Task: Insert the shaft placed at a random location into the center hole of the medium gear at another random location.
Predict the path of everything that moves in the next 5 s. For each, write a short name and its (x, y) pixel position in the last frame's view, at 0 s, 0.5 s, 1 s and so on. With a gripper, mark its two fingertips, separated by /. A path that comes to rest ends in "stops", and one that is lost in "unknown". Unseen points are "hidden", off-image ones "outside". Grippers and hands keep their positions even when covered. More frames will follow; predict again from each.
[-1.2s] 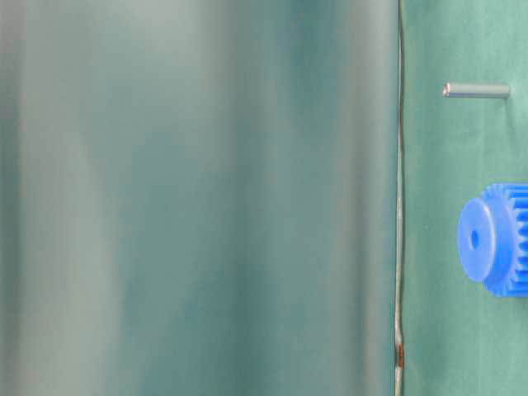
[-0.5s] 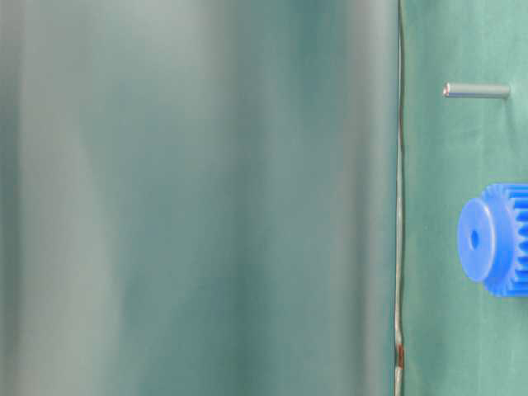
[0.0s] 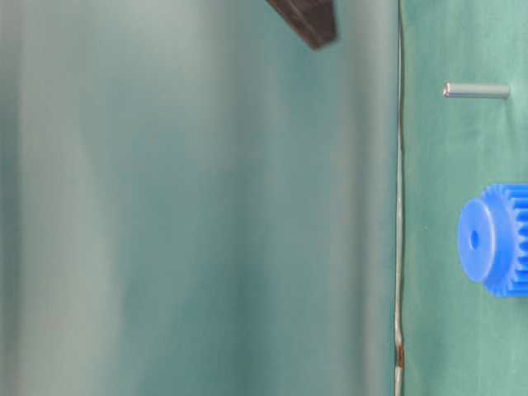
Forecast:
silver metal shaft: (477, 91) (477, 91) (477, 91) (477, 91) (467, 92) (441, 98) (410, 107) (395, 135) (402, 188) (408, 240) (427, 240)
black robot gripper: (327, 43)/(318, 41) (420, 88)/(401, 82) (461, 98)/(439, 91) (450, 99)/(443, 96) (439, 100)/(433, 98) (413, 106)/(407, 104) (382, 116)/(377, 113) (366, 144)/(361, 140) (370, 198)/(366, 192) (375, 250)/(371, 243) (395, 254)/(390, 247)

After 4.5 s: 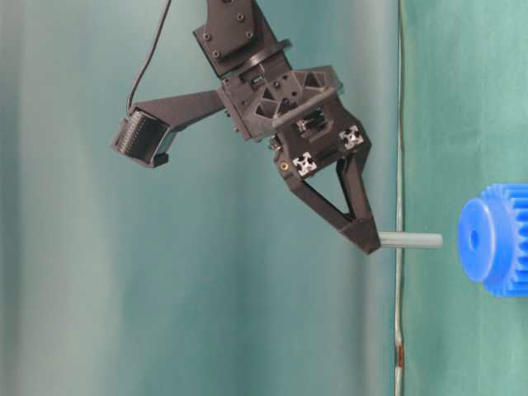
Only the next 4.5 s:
silver metal shaft: (408, 240) (427, 240) (437, 241) (418, 243) (440, 240) (466, 240) (489, 240) hidden hidden hidden
black robot gripper: (375, 250)/(370, 243) (395, 254)/(390, 247) (405, 256)/(400, 249) (385, 255)/(380, 248) (407, 253)/(401, 246) (433, 252)/(427, 246) (456, 253)/(450, 247) (468, 256)/(453, 244) (477, 260)/(451, 241) (484, 262)/(449, 238)

